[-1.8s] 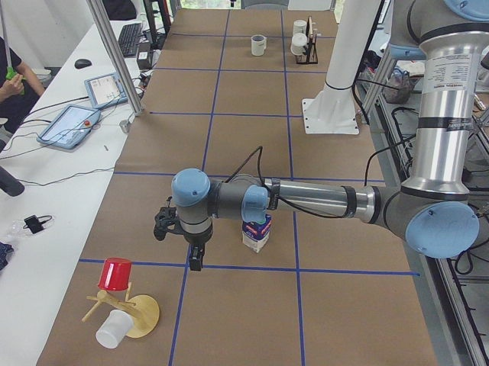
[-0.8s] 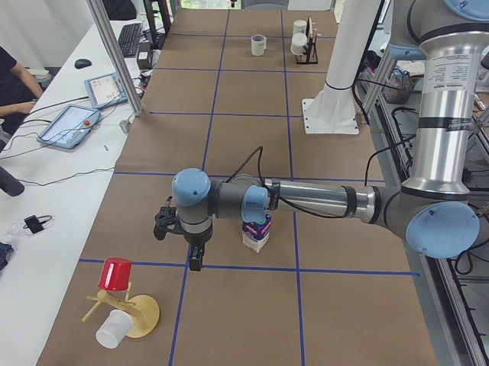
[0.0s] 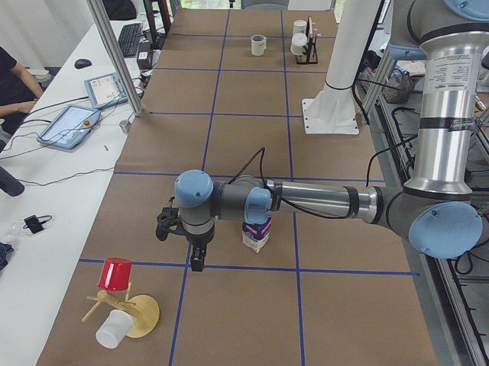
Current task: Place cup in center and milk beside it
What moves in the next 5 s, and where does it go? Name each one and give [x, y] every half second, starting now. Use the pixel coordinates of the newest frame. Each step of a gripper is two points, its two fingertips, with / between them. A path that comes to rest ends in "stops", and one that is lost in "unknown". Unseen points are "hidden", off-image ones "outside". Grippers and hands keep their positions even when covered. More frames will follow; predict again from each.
white mug: [258, 45] [258, 45] [258, 45] [258, 45] [258, 45] [258, 45] [253, 43] [246, 41] [237, 40] [222, 56] [214, 72]
robot's right gripper: [232, 10]/[234, 4] [232, 13]/[234, 9] [238, 20]/[238, 18] [249, 30]/[247, 26] [254, 39]/[253, 34] [257, 41]/[255, 37] [257, 42]/[256, 40] [255, 40]/[255, 40] [235, 32]/[235, 32] [218, 43]/[218, 43] [216, 70]/[216, 70]

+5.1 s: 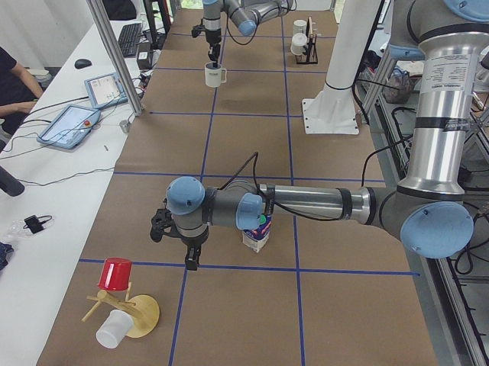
white mug: [214, 75] [214, 95] [212, 99] stops
robot's left gripper: [196, 264]/[201, 237] [195, 266]/[201, 239] [192, 271]/[198, 244] [191, 240]/[199, 214] [222, 219]/[232, 196] [246, 225]/[258, 205] [249, 226]/[262, 206] [250, 227]/[262, 208] [252, 229]/[264, 210] [252, 229]/[265, 211] [254, 228]/[264, 215]
robot's right gripper: [217, 74]/[217, 73] [216, 90]/[216, 90] [213, 94]/[213, 93] [207, 88]/[211, 83] [206, 70]/[211, 65] [208, 64]/[213, 59] stops

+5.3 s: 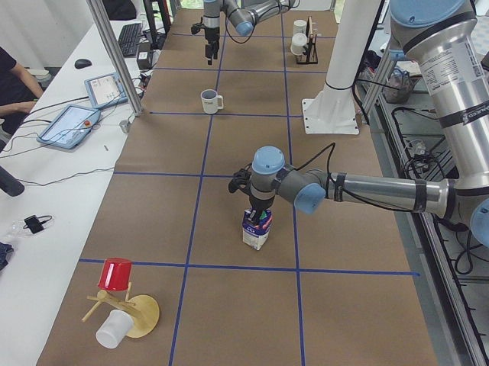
blue and white milk carton: [257, 229] [241, 191] [225, 153] [214, 124] [208, 105] [207, 102] [208, 104] [208, 105] hidden hidden hidden
robot's left gripper: [254, 224]/[261, 214] [240, 199]/[246, 190] [215, 142]/[220, 134] [212, 105]/[214, 97] [205, 96]/[206, 89] [206, 99]/[206, 92] [206, 100]/[207, 94] [205, 96]/[206, 84] [205, 96]/[207, 82] [202, 133]/[208, 117] [192, 190]/[201, 172]
robot's right gripper: [211, 66]/[216, 61] [211, 66]/[216, 61] [212, 65]/[217, 60] [213, 65]/[218, 60] [214, 65]/[218, 60] [214, 65]/[219, 60] [214, 65]/[219, 60] [218, 61]/[221, 56] [216, 56]/[218, 52] [218, 47]/[221, 43] [221, 27]/[222, 20]

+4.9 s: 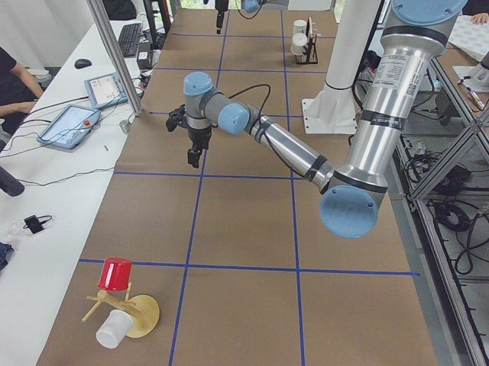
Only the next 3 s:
robot's left gripper: [194, 182]/[203, 165] [185, 246]/[193, 222] [198, 286]/[203, 257] [196, 280]/[200, 251] stops
robot's right gripper: [220, 30]/[221, 24] [226, 14]/[227, 7] [229, 10]/[231, 4] [231, 8]/[234, 2] stops

